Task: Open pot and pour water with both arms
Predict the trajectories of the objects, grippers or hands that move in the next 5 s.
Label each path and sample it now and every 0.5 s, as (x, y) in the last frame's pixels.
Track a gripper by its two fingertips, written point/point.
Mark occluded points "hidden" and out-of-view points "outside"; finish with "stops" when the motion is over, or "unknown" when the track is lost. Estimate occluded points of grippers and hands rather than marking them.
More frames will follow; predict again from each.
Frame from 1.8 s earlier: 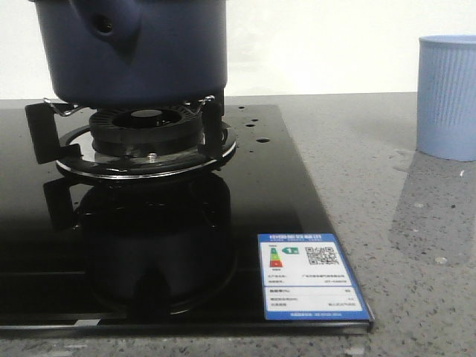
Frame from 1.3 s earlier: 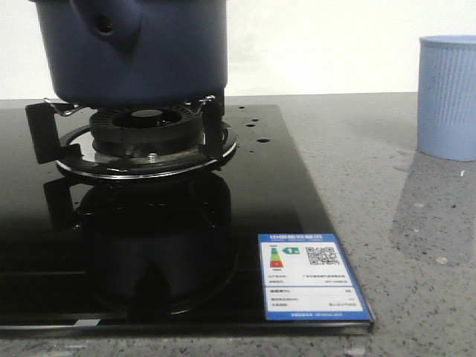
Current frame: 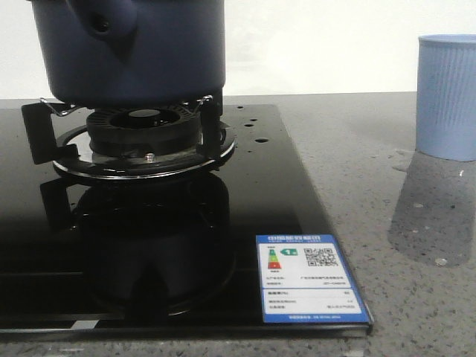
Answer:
light blue ribbed cup: (455, 97) (455, 97) (455, 97) (455, 97) (455, 97) (455, 97) (455, 97) (455, 97) (455, 97) (454, 96) (446, 93)
right black gripper: outside outside outside outside outside outside outside outside outside (433, 56)/(451, 48) (420, 65)/(438, 58)

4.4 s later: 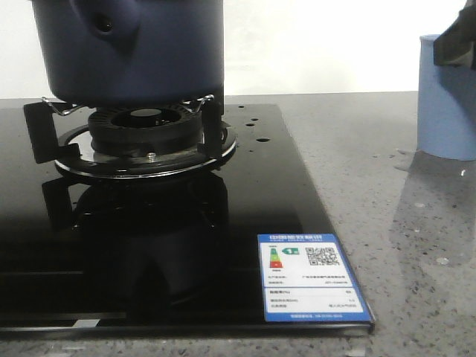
light blue ribbed cup: (455, 97) (447, 94) (441, 91) hidden hidden hidden hidden hidden hidden hidden hidden
right black gripper: (435, 54)/(454, 46) (423, 63)/(440, 56) (413, 71)/(430, 63) outside outside outside outside outside outside outside outside

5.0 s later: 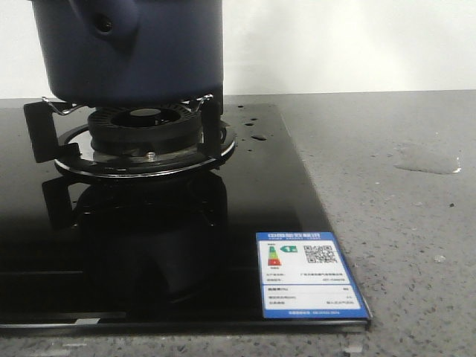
right black gripper: outside (403, 78)/(418, 67) (393, 68)/(416, 60) outside outside outside outside outside outside outside outside

